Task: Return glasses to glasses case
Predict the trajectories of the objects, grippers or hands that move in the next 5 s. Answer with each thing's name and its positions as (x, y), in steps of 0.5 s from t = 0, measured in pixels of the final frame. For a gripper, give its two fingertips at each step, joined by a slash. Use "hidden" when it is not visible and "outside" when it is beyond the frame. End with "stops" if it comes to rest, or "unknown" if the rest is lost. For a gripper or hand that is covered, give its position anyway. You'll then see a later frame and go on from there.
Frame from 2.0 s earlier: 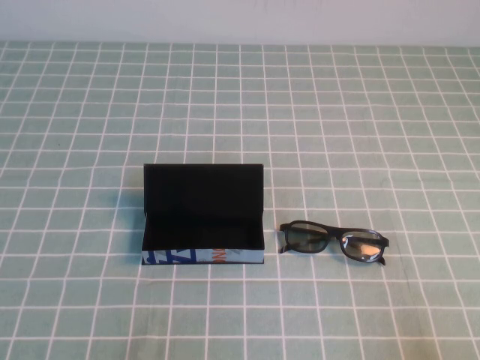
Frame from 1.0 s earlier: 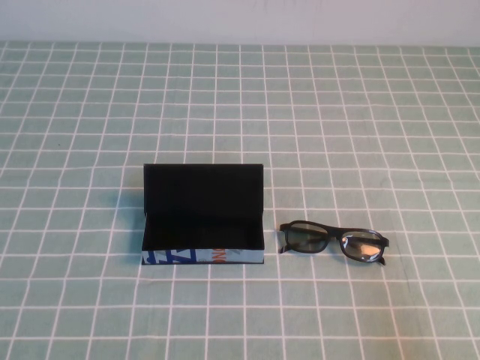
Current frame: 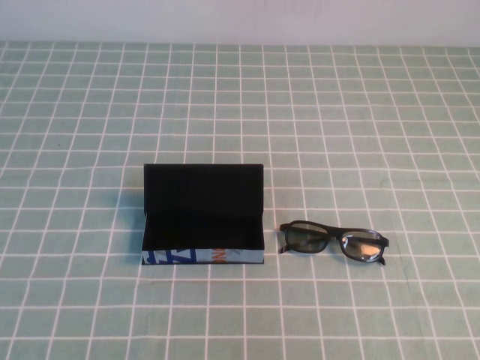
black-framed glasses: (335, 241) (335, 241) (336, 245) (336, 247) (336, 250) (331, 235) (307, 213) (268, 221) (230, 229) (207, 238) (207, 243)
robot's left gripper: outside outside (49, 199)/(49, 199) (75, 209)/(75, 209) (77, 212)/(77, 212) (78, 214)/(78, 214) (78, 219)/(79, 219) (78, 217)/(78, 217) (79, 222)/(79, 222) (79, 223)/(79, 223) (130, 267)/(130, 267)
robot's right gripper: outside outside (397, 196)/(397, 196) (336, 213)/(337, 208) (328, 244)/(332, 227) (327, 241)/(327, 240) (297, 170)/(297, 169) (204, 200)/(204, 199) (207, 224)/(207, 223) (205, 229)/(206, 218) (201, 137)/(201, 137)

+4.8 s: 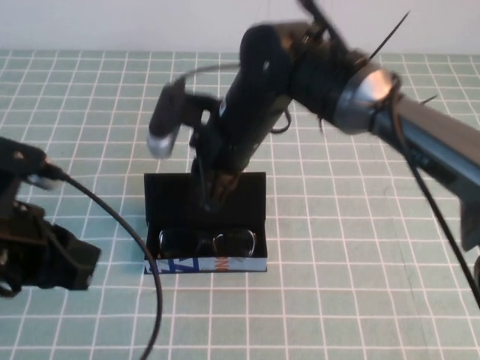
black and blue glasses case: (205, 223) (205, 223) (205, 223) (205, 224) (204, 229) (204, 236) (203, 238) (202, 234) stops
robot's left gripper: (91, 250)/(91, 250) (166, 273)/(166, 273) (191, 269)/(191, 269) (186, 263)/(186, 263) (186, 263)/(186, 263) (193, 273)/(193, 273) (142, 236)/(142, 236) (14, 228)/(14, 228) outside outside outside
robot's right gripper: (197, 186)/(198, 182) (231, 118)/(231, 118) (220, 161)/(220, 161) (201, 167)/(201, 167) (182, 206)/(182, 206) (188, 206)/(188, 206) (198, 169)/(198, 169) (200, 236)/(200, 236) (201, 225)/(201, 225) (248, 15)/(248, 15) outside

